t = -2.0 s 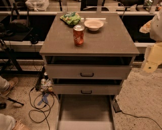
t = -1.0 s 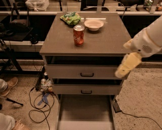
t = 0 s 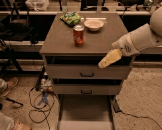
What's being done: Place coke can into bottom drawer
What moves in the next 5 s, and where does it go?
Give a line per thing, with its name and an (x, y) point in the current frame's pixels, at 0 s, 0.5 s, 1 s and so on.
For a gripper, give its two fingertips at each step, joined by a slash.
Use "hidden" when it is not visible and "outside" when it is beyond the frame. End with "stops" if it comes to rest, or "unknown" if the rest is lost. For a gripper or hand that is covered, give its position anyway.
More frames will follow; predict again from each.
red coke can: (79, 36) (79, 36) (79, 36) (79, 36) (79, 36) (78, 36) (75, 36) stops
robot gripper: (100, 66)/(113, 45) (95, 57)/(109, 39) (89, 49)/(105, 33) (82, 44)/(96, 31) (75, 40)/(86, 28) (70, 36)/(79, 27) (70, 36)/(75, 29) stops

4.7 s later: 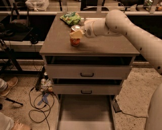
red coke can: (75, 36) (75, 36) (75, 36) (75, 36) (75, 36) (75, 36) (75, 36) (74, 36) (74, 36) (77, 34) (83, 35)
robot gripper: (70, 35)/(75, 29) (70, 35)/(75, 29) (70, 35)/(75, 29) (70, 35)/(75, 29) (70, 35)/(75, 29) (70, 36)/(77, 28) (68, 39)/(80, 27) (66, 40)/(83, 25) (63, 38)/(75, 27) (68, 34)/(76, 27) (75, 34)/(81, 28)

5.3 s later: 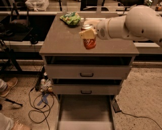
red coke can: (89, 37) (87, 53) (81, 63) (66, 86) (61, 94) (62, 99) (67, 111) (71, 116) (73, 117) stops
robot gripper: (80, 35)/(86, 29) (78, 50)/(83, 43) (73, 60)/(77, 53) (57, 84)/(57, 80) (52, 93)/(50, 89) (54, 97)/(52, 93) (59, 109)/(61, 104) (64, 113)/(66, 109) (68, 113)/(70, 110) (68, 114)/(70, 111) (67, 114)/(70, 111)

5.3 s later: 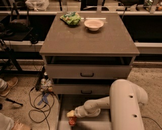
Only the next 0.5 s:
red coke can: (73, 119) (67, 118)
robot gripper: (67, 115)/(70, 112) (70, 111)/(74, 109)

